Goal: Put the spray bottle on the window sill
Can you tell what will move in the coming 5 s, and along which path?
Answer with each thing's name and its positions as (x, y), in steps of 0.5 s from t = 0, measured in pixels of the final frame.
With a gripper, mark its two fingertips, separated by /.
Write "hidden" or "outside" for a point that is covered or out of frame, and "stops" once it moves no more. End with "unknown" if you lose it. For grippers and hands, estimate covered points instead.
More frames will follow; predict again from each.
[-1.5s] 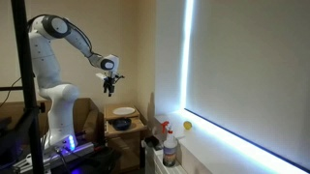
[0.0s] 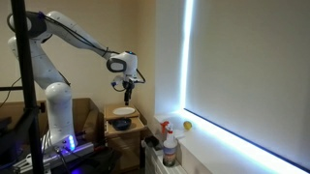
gripper: (128, 105)/(129, 99) (148, 110)/(149, 105) (156, 114)/(158, 108) (163, 114)/(162, 109) (165, 114)/(163, 110) (162, 120)/(157, 115) (167, 131)/(161, 127) (171, 126)/(165, 122) (173, 125)/(166, 121) (173, 127)/(167, 123) (172, 128)/(168, 125)

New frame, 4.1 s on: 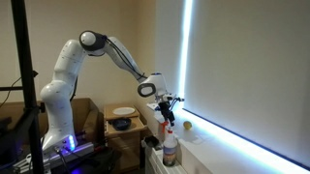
spray bottle with red trigger: (170, 146) (169, 146) (169, 146) (169, 142) (170, 135) (165, 110) (165, 102) (171, 102) (175, 106) (173, 107) (171, 107)
gripper: (173, 126)/(167, 122) (173, 127)/(167, 123) (172, 128)/(169, 125) (172, 128)/(170, 126) (172, 118)/(171, 117) (169, 92)/(166, 91) (168, 87)/(166, 86) (174, 84)/(172, 84) (177, 91)/(175, 91) (176, 94)/(175, 93) (174, 93)/(172, 92)

